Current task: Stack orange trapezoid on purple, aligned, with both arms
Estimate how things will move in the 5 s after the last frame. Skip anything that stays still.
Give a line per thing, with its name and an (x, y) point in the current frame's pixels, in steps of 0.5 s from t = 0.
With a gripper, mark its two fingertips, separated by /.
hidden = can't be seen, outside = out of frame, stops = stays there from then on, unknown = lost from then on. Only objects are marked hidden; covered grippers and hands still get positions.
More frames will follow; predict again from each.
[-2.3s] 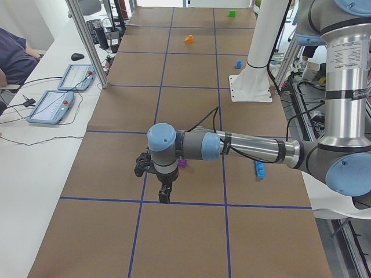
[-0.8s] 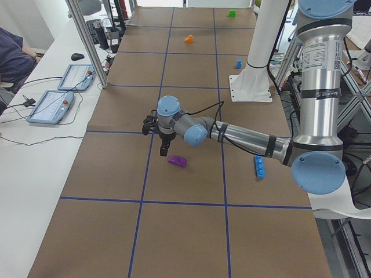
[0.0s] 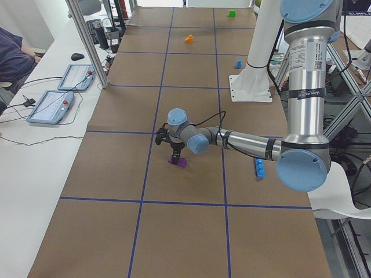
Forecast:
purple trapezoid block: (177, 162) (177, 162) (176, 149) (174, 129) (173, 102) (173, 86) (172, 80) (172, 81) stops
robot's left gripper: (176, 163)/(181, 149) (178, 166)/(182, 153) (181, 161)/(183, 156) (178, 135)/(179, 130) (175, 98)/(177, 94) (175, 80)/(177, 77) (173, 83)/(175, 80) (173, 86)/(175, 83) (171, 85)/(175, 78) (166, 81)/(171, 73) (164, 79)/(169, 71)
robot's right gripper: (185, 5)/(185, 1) (185, 6)/(185, 2) (185, 5)/(184, 2) (185, 5)/(184, 2) (185, 5)/(184, 2) (185, 5)/(184, 1) (184, 5)/(184, 1) (184, 5)/(184, 2) (184, 6)/(183, 2) (184, 15)/(184, 11) (186, 27)/(187, 23)

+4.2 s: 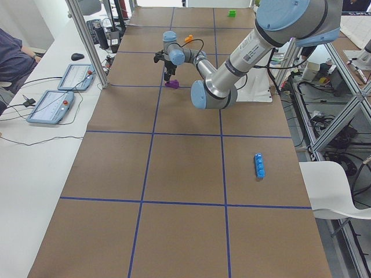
orange trapezoid block: (189, 39) (189, 39) (189, 39) (189, 39) (189, 39) (189, 39) (183, 46) (176, 54) (172, 63) (173, 72) (172, 74)
robot's left gripper: (168, 83)/(173, 75) (165, 80)/(170, 72) (164, 78)/(169, 70) (164, 78)/(169, 70) (164, 80)/(169, 72) (164, 82)/(169, 73) (161, 92)/(167, 83) (155, 109)/(163, 99) (149, 131)/(158, 120) (149, 137)/(158, 125) (148, 137)/(158, 126)
robot's right gripper: (184, 8)/(183, 5) (185, 20)/(185, 17) (187, 33)/(187, 28) (189, 40)/(188, 35) (190, 42)/(189, 38) (191, 42)/(190, 40) (183, 44)/(183, 41) (173, 51)/(173, 49) (172, 67)/(173, 64) (173, 76)/(175, 73) (172, 80)/(174, 77)

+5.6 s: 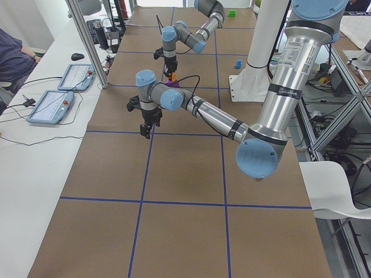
robot's left gripper: (149, 138)/(158, 127) (149, 139)/(158, 127) (149, 139)/(158, 127) (149, 139)/(158, 128) (149, 140)/(158, 128) (149, 140)/(158, 128) (145, 141)/(155, 129) (146, 158)/(156, 144) (151, 180)/(161, 164) (155, 201)/(165, 182) (159, 207)/(168, 188)
robot's right gripper: (171, 80)/(173, 77) (172, 81)/(174, 78) (173, 82)/(176, 79) (175, 83)/(177, 80) (176, 84)/(178, 81) (173, 84)/(178, 77) (167, 62)/(173, 56) (166, 29)/(168, 24) (175, 13)/(175, 8) (179, 8)/(178, 3) (183, 5)/(182, 1)

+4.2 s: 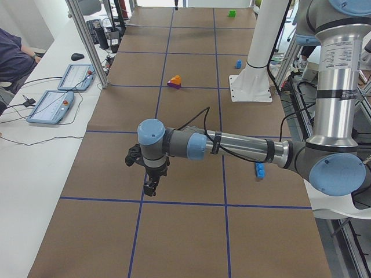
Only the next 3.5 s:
robot's left gripper: (153, 192)/(164, 175) (157, 205)/(167, 186) (159, 208)/(168, 188) (159, 208)/(168, 188) (159, 208)/(168, 188) (158, 207)/(167, 187) stops
robot's right gripper: (177, 11)/(177, 6) (181, 6)/(180, 2) (185, 3)/outside (186, 3)/outside (186, 2)/outside (189, 2)/outside (187, 3)/outside (186, 3)/outside

